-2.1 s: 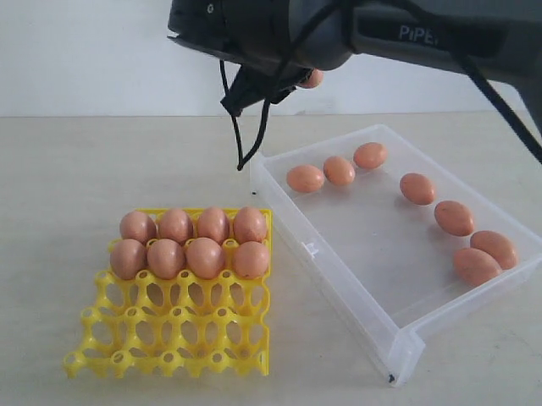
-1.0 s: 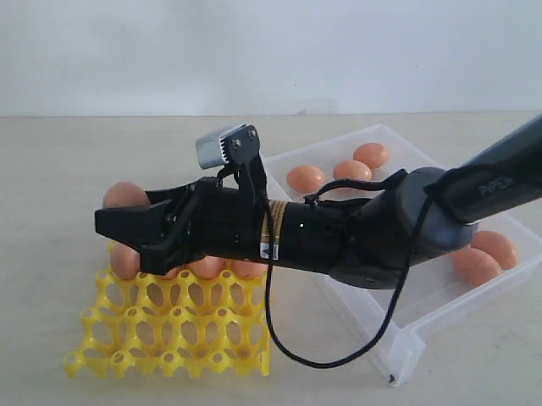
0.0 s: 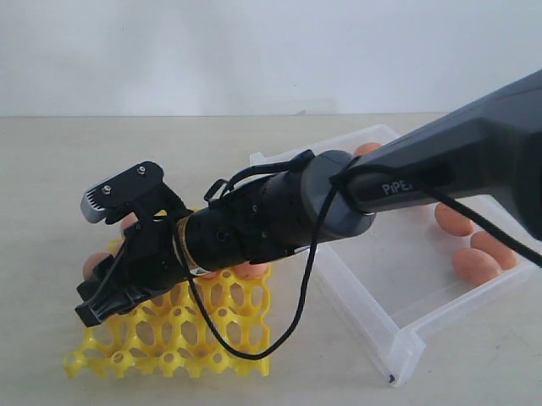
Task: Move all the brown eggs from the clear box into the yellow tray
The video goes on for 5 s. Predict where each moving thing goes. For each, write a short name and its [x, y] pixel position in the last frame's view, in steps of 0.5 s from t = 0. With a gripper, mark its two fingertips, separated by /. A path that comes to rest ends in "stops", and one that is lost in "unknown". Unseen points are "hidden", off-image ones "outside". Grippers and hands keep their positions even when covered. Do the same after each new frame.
brown egg: [102, 271] [99, 287] [100, 288] [105, 290] [112, 292] stops
robot's right gripper: [83, 293]/[112, 269] [80, 315]/[109, 288] [71, 323]/[109, 285] [65, 299]/[101, 257] [206, 141]/[221, 129] [448, 212]/[476, 196] [429, 220]/[454, 204] [433, 213]/[456, 197] [440, 224]/[463, 205] [444, 226]/[467, 208] [414, 220]/[440, 207]

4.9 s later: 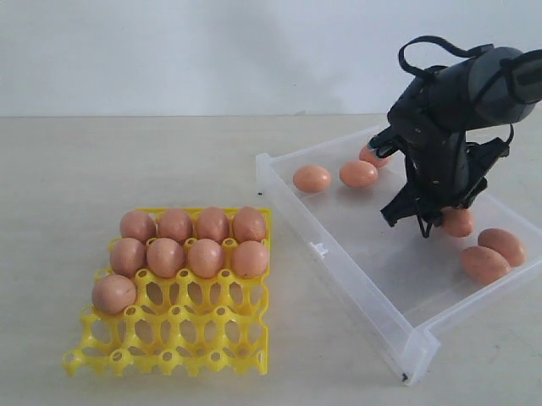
brown egg: [456, 220] [398, 213] [387, 194] [279, 240] [171, 287] [192, 292] [200, 293] stops
robot's right gripper: [433, 222]/[458, 206] [381, 203]/[408, 196] [372, 181]/[400, 176] [327, 143]/[354, 141] [150, 193]/[150, 193] [151, 206]/[151, 206] [276, 239]/[276, 239] [195, 274]/[225, 234] [200, 251]/[213, 234] [375, 163]/[400, 153] [382, 182]/[412, 168]

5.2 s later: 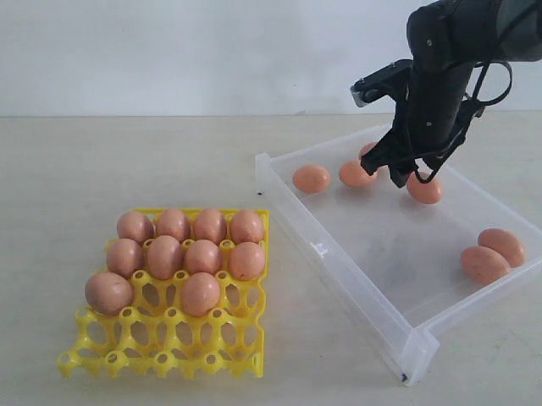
brown egg: [424, 188] [424, 188] [423, 191] [382, 170] [285, 105] [111, 250] [132, 270] [141, 278] [152, 293] [151, 293] [148, 290]
robot's right gripper: [397, 181]/[426, 165] [397, 189]/[424, 172] [403, 201]/[429, 184] [392, 203]/[417, 193] [263, 115]/[297, 113] [85, 266]/[119, 249] [111, 289]/[144, 270] [109, 284]/[152, 263] [175, 232]/[176, 231] [178, 281]/[178, 281] [167, 296]/[167, 296]

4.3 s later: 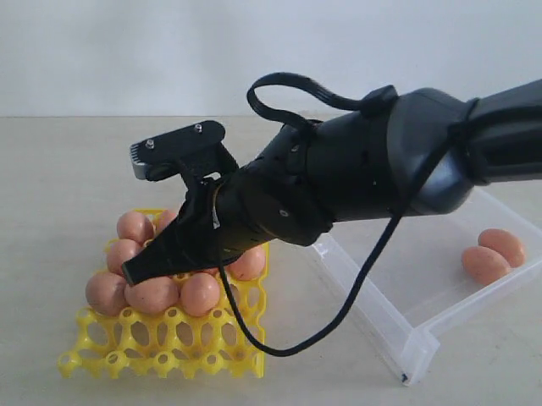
brown egg: hidden hidden hidden [358, 173] [358, 173] [358, 173] [357, 173] [360, 169] [376, 147] [392, 125] [366, 116]
robot's right gripper: [185, 248]/[186, 248] [162, 281]/[162, 281] [163, 298]/[164, 298] [202, 147]/[203, 147] [403, 186]/[404, 186] [373, 154]/[376, 122] [363, 184]/[364, 152] [351, 190]/[353, 168] [291, 181]/[316, 178] [184, 289]/[210, 251] [385, 1]/outside

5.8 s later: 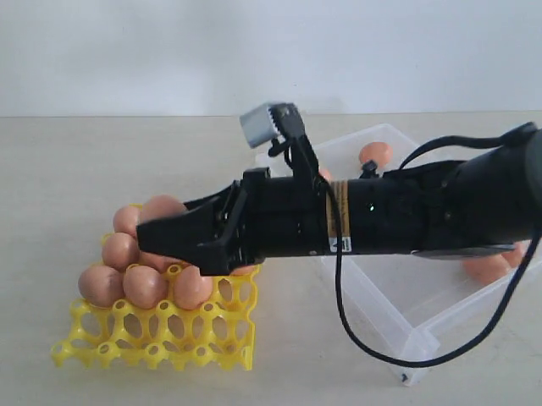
brown egg: [163, 216] [192, 240] [221, 264] [221, 264] [216, 265] hidden [235, 288] stops
robot's right gripper: [141, 230]/[166, 214] [192, 269]/[216, 251] [206, 279]/[230, 259] [206, 280]/[230, 259] [200, 281]/[223, 258] [195, 288]/[228, 254] [221, 168]/[243, 160] [409, 134]/[430, 117] [442, 185]/[466, 170] [480, 250]/[500, 231] [474, 255]/[492, 237]

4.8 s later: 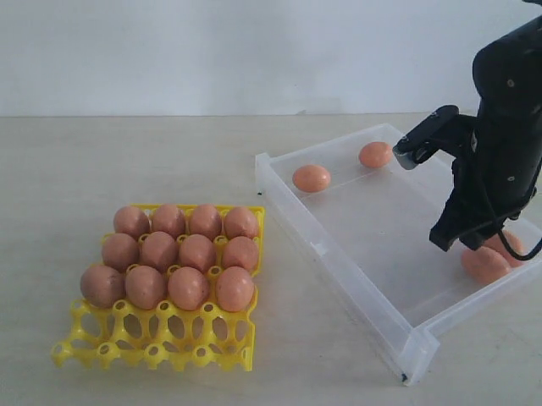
brown egg: [485, 265] [487, 265] [495, 266] [497, 272] [416, 219] [282, 214] [147, 267] [70, 304] [80, 317] [88, 328] [90, 327]
brown egg: [312, 178] [313, 179] [321, 182] [345, 197] [406, 195] hidden hidden hidden hidden hidden hidden
brown egg: [375, 155] [376, 155] [385, 157] [405, 168] hidden hidden hidden [407, 167] [407, 167] [407, 167] hidden
brown egg: [501, 248] [503, 247] [512, 247] [517, 250] [515, 250] hidden hidden hidden hidden hidden [516, 250]
clear plastic box: [405, 240] [406, 240] [413, 241] stops
robot's right gripper: [471, 240]/[490, 222] [472, 266]/[490, 248] [475, 273]/[494, 253] [475, 286]/[496, 264] [383, 223]/[412, 216] [195, 132]/[236, 121] [25, 304]/[65, 284] [43, 307]/[82, 289] [50, 308]/[89, 290] [45, 307]/[86, 287] [142, 191]/[148, 187]

